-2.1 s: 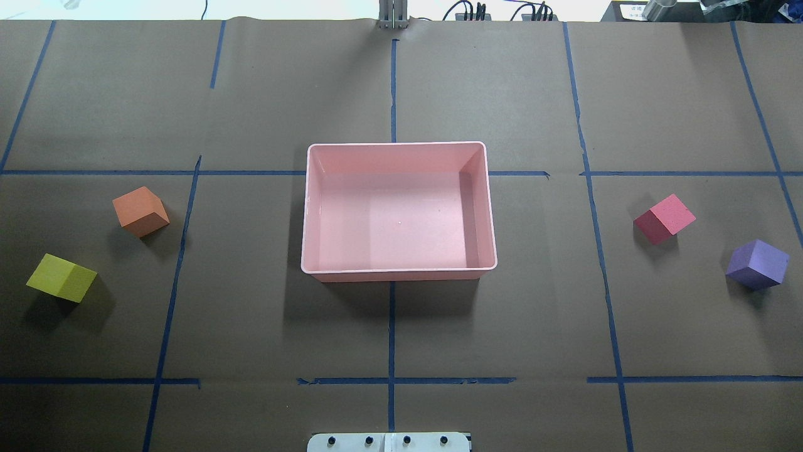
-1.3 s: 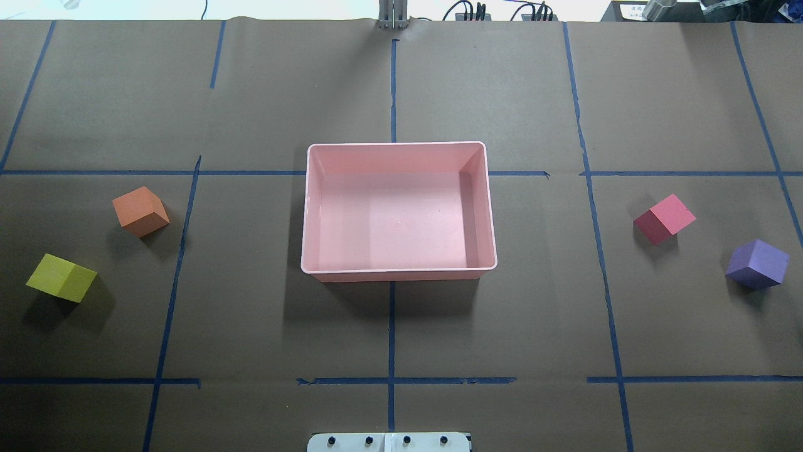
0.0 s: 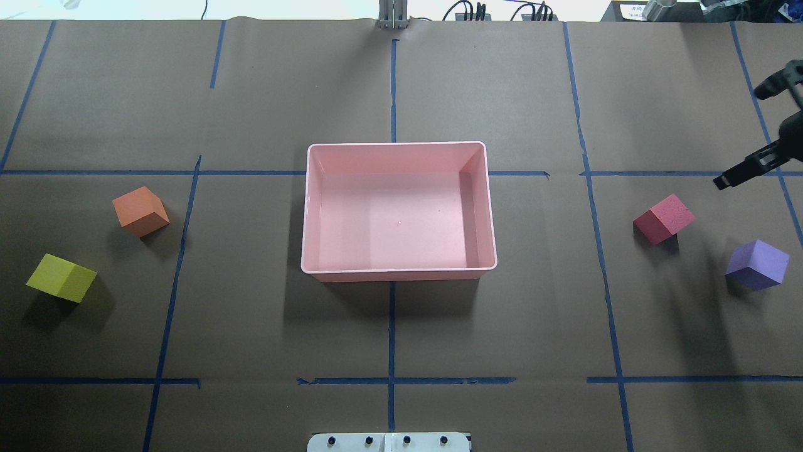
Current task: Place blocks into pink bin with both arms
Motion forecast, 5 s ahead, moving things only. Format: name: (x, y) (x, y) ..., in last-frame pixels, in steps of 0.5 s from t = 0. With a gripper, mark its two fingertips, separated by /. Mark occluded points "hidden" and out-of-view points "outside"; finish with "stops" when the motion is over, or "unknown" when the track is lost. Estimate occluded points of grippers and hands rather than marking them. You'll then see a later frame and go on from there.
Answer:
red block: (664, 218) (664, 218) (659, 215) (653, 211) (614, 182) (550, 157) (487, 157) (431, 180) (428, 200) stops
robot's left gripper: outside outside outside outside outside outside outside/(8, 173) (11, 164)/(50, 183) (59, 175)/(101, 189) (95, 173)/(131, 197) (108, 172)/(131, 208)
robot's right gripper: (700, 192)/(737, 172) (667, 212)/(702, 193) (651, 230)/(684, 210) (644, 228)/(667, 214) (599, 192)/(625, 182) (530, 154)/(561, 153) (446, 155)/(480, 161) (410, 170)/(457, 178) (432, 147)/(486, 150) (484, 114)/(537, 112) (540, 107)/(592, 101)

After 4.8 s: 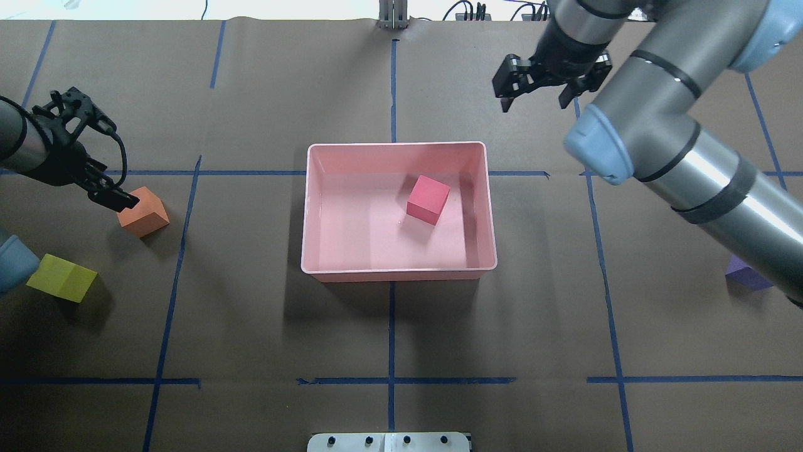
orange block: (141, 211) (141, 211) (141, 211) (142, 212) (153, 205) (179, 188) (210, 174) (298, 194) (351, 201) (355, 195) (355, 195)
robot's left gripper: (105, 171)/(133, 204) (109, 175)/(130, 211) (116, 186)/(136, 221) (129, 195)/(148, 228) (141, 199)/(154, 221) (160, 187)/(175, 204) (215, 149)/(239, 160) (303, 163)/(332, 169) (310, 173)/(362, 182) stops
robot's right gripper: (516, 107)/(568, 103) (557, 109)/(608, 101) (566, 112)/(617, 104) (568, 113)/(619, 106) (574, 116)/(625, 108) (615, 123)/(663, 110) (690, 149)/(733, 130) (732, 186)/(772, 165) (756, 215)/(790, 189) (763, 247)/(787, 213) (761, 271)/(781, 236)

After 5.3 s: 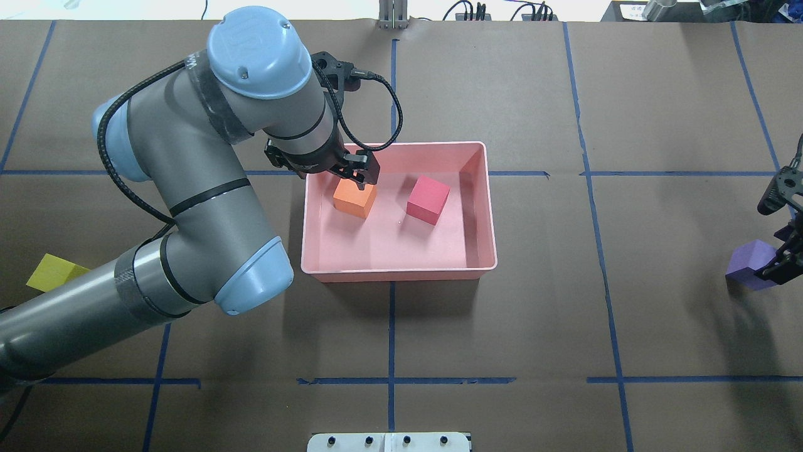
purple block: (757, 265) (750, 258) (720, 237) (684, 209) (644, 190) (501, 206) (428, 225) (395, 231) (366, 236) stops
robot's left gripper: (307, 172)/(360, 182) (303, 172)/(356, 182) (240, 152)/(288, 173) (154, 150)/(196, 178) (83, 181)/(121, 210) (35, 219)/(70, 249) (22, 229)/(58, 259) (14, 238)/(52, 263) (17, 243)/(57, 261) (26, 254)/(67, 269) (39, 267)/(79, 282)
robot's right gripper: (760, 280)/(778, 245) (751, 280)/(767, 250) (719, 256)/(734, 235) (670, 222)/(694, 210) (586, 186)/(621, 185) (481, 205)/(520, 209) (407, 223)/(445, 229) (410, 210)/(465, 214) (444, 208)/(500, 210) (451, 210)/(507, 212) (457, 212)/(512, 214)

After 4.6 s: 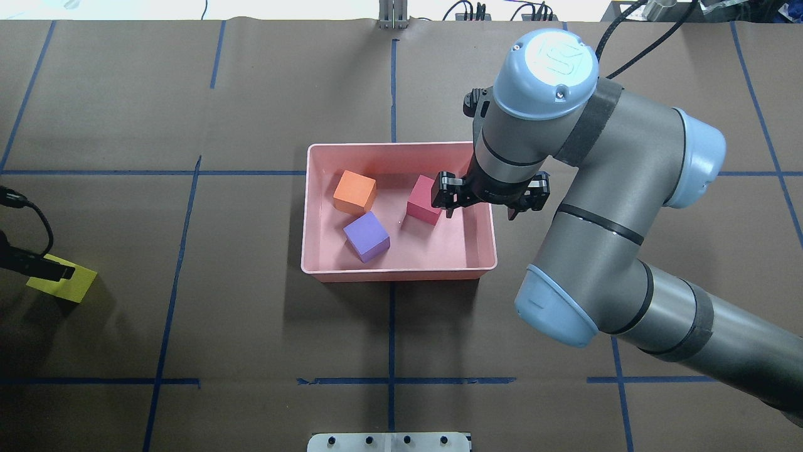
yellow block: (62, 277) (62, 277) (69, 277) (134, 248) (224, 207) (306, 195) (379, 227) (420, 245) stops
robot's left gripper: (30, 257)/(70, 273) (42, 268)/(81, 283) (64, 272)/(89, 282) (103, 241)/(129, 250) (183, 186)/(215, 191) (315, 176)/(350, 174) (386, 188)/(425, 185) (328, 190)/(384, 194) (203, 140)/(254, 157) (33, 94)/(80, 118) outside
robot's right gripper: (453, 210)/(508, 212) (458, 213)/(513, 214) (481, 189)/(536, 187) (562, 150)/(615, 140) (677, 145)/(724, 126) (771, 161)/outside (802, 171)/outside outside outside outside outside

